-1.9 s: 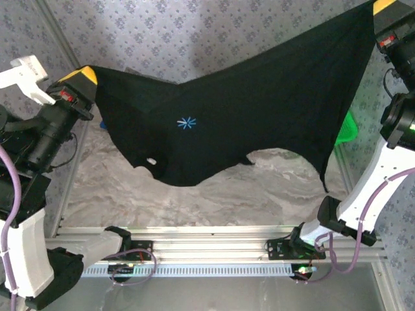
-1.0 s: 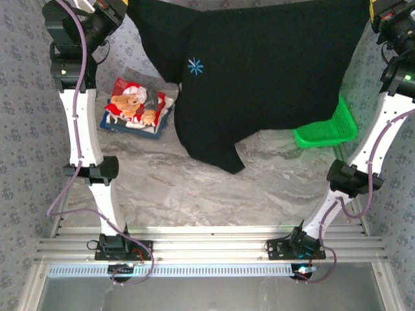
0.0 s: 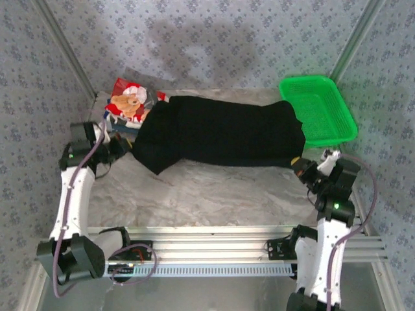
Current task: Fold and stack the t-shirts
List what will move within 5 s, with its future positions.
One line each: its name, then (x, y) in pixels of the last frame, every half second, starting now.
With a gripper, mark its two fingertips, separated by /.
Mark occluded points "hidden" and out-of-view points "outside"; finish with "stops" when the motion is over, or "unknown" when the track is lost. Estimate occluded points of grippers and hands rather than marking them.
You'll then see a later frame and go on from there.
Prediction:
black t-shirt: (220, 133) (221, 149) (222, 159) (223, 159) (225, 158) (228, 157) (230, 157) (231, 156) (231, 156) (231, 156) (226, 158)
robot's left gripper: (129, 145)/(129, 145) (119, 168)/(119, 168) (122, 176)/(122, 176) (134, 166)/(134, 166) (139, 149)/(139, 149) (148, 140)/(148, 140) (157, 128)/(157, 128) (153, 128)/(167, 131) (133, 157)/(152, 151) (148, 168)/(159, 161) (151, 163)/(152, 163)
robot's right gripper: (294, 160)/(294, 161) (292, 192)/(293, 193) (294, 200)/(294, 200) (297, 200)/(297, 200) (298, 197)/(298, 198) (300, 195)/(300, 195) (302, 195)/(302, 195) (300, 189)/(306, 198) (278, 180)/(293, 194) (269, 193)/(288, 204) (269, 191)/(288, 201)

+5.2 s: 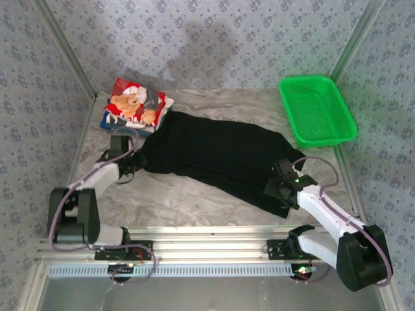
robot's left gripper: (142, 162)/(143, 162) (131, 186)/(133, 184) (129, 182)/(139, 172) (148, 185)/(155, 176) (154, 181)/(159, 175) (158, 175)/(158, 174) (160, 164)/(160, 163) (162, 157)/(163, 156) (159, 150)/(165, 141) (146, 139)/(155, 128) (149, 169)/(153, 166)
robot's right gripper: (271, 190)/(291, 200) (269, 185)/(288, 194) (261, 180)/(280, 189) (252, 178)/(273, 185) (251, 178)/(272, 185) (252, 178)/(273, 185) (253, 180)/(274, 187) (258, 183)/(280, 191) (262, 179)/(283, 189) (265, 163)/(283, 175) (251, 171)/(266, 178)

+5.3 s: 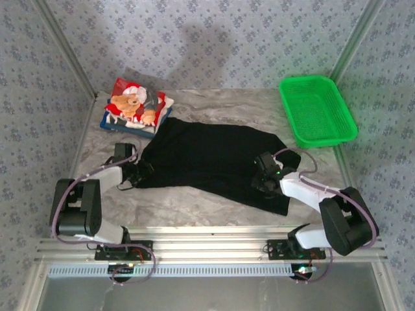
black t-shirt: (217, 163) (220, 167) (222, 171) (225, 173) (227, 172) (231, 172) (243, 171) (244, 171) (244, 172) (242, 173) (241, 175)
robot's left gripper: (148, 172)/(150, 170) (146, 168)/(148, 166) (144, 190)/(149, 186) (140, 186)/(149, 175) (128, 150)/(143, 137) (133, 169)/(149, 158) (154, 189)/(169, 178) (153, 193)/(165, 185) (144, 206)/(154, 196) (158, 162)/(170, 152) (171, 156)/(178, 151)
robot's right gripper: (257, 183)/(266, 187) (256, 187)/(265, 190) (279, 200)/(290, 202) (283, 183)/(295, 189) (279, 189)/(289, 198) (291, 184)/(304, 191) (294, 173)/(310, 177) (251, 146)/(270, 152) (243, 167)/(261, 172) (240, 175)/(260, 177) (240, 172)/(260, 174)

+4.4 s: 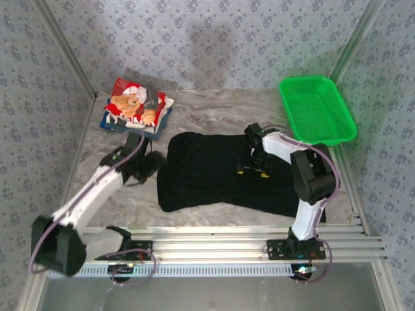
black t-shirt: (243, 172) (241, 174) (237, 179) (236, 179) (236, 179) (236, 179) (236, 180) (239, 182) (243, 186) stops
robot's left gripper: (150, 174)/(162, 163) (176, 154)/(182, 149) (157, 168)/(165, 163) (166, 120)/(180, 114) (172, 141)/(185, 142) (182, 148)/(185, 149) (184, 144)/(184, 144) (190, 166)/(190, 166) (183, 184)/(198, 188) (181, 161)/(194, 158) (194, 174)/(204, 172)
robot's right gripper: (242, 173)/(261, 176) (239, 175)/(259, 177) (245, 168)/(264, 172) (240, 161)/(260, 164) (237, 167)/(257, 170) (237, 169)/(257, 172) (240, 166)/(262, 169) (248, 166)/(270, 172) (251, 167)/(273, 174) stops

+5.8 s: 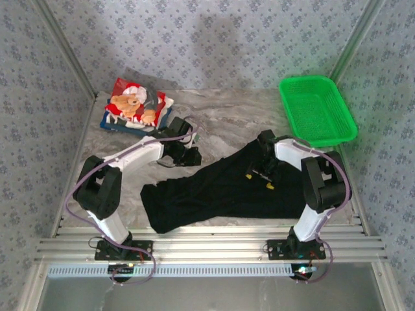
robot's left gripper: (197, 164)/(200, 164) (194, 175)/(199, 175) (193, 171)/(193, 171) (192, 162)/(193, 162) (179, 166)/(187, 165) (173, 178)/(181, 172) (180, 173)/(186, 165) (185, 168)/(188, 164) (184, 165)/(184, 165) (188, 194)/(188, 194) (180, 190)/(192, 188)

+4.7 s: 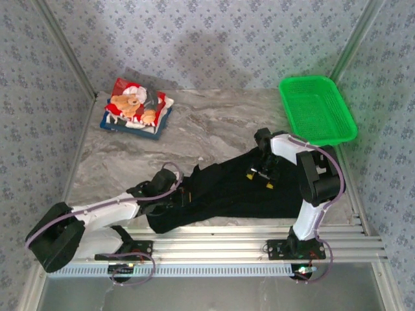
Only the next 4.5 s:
black t-shirt: (243, 187) (241, 187) (241, 187) (241, 187) (241, 186) (236, 180) (231, 174) (230, 172) (225, 176) (221, 179)
robot's left gripper: (188, 198)/(189, 198) (174, 174)/(186, 170) (186, 164)/(197, 163) (191, 169)/(201, 170) (195, 158)/(195, 158) (189, 109)/(189, 109) (182, 91)/(182, 91) (177, 89)/(177, 89) (156, 108)/(156, 108) (142, 128)/(142, 128)
robot's right gripper: (252, 179)/(267, 186) (252, 179)/(267, 186) (252, 179)/(267, 186) (252, 179)/(267, 186) (252, 179)/(267, 186) (252, 179)/(267, 186) (251, 179)/(267, 186) (250, 176)/(269, 184) (267, 148)/(287, 160) (269, 143)/(283, 154)

